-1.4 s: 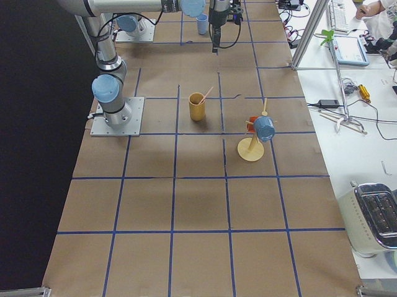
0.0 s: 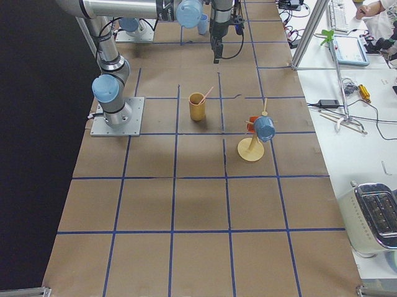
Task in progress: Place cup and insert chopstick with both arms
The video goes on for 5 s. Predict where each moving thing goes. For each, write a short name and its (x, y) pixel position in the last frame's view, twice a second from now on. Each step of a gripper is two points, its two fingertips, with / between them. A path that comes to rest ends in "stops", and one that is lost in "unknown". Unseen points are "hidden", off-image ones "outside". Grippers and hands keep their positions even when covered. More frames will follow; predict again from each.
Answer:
light blue cup: (202, 24) hidden hidden hidden (204, 27) (211, 35) (218, 44) (223, 53) (221, 58) stops
pink chopstick: (202, 100) (202, 100) (202, 100) (201, 101) (202, 100) (204, 94) (207, 88) (210, 80) (212, 66) (215, 57) (219, 52)
right gripper: (215, 63)/(218, 62) (214, 82)/(216, 81) (213, 96)/(214, 94) (212, 97)/(213, 95) (213, 96)/(213, 94) (216, 87)/(217, 85) (220, 79)/(221, 77) (224, 69)/(225, 67) (228, 56)/(228, 54) (232, 48)/(232, 46) (236, 43)/(236, 41)
left gripper: outside outside (201, 18)/(201, 15) (201, 21)/(202, 18) (203, 26)/(204, 22) (210, 34)/(211, 31) (217, 43)/(217, 39) (222, 51)/(222, 47) (220, 56)/(220, 52) outside outside

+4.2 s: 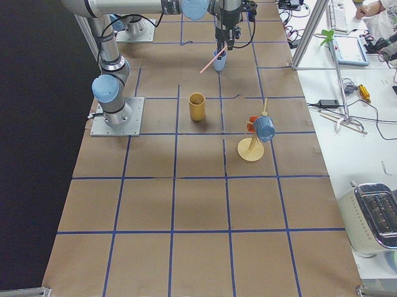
pink chopstick: (213, 59) (217, 55) (221, 50) (227, 43) (233, 36) (229, 44) (226, 51) stops
right gripper: (230, 50)/(230, 48) (234, 45)/(234, 43) (237, 40)/(238, 39) (242, 34)/(243, 32) (247, 27)/(247, 26) (242, 36)/(242, 35) (237, 43)/(238, 41) (234, 40)/(235, 38) (230, 39)/(232, 37) (221, 47)/(223, 45) (215, 53)/(216, 52)

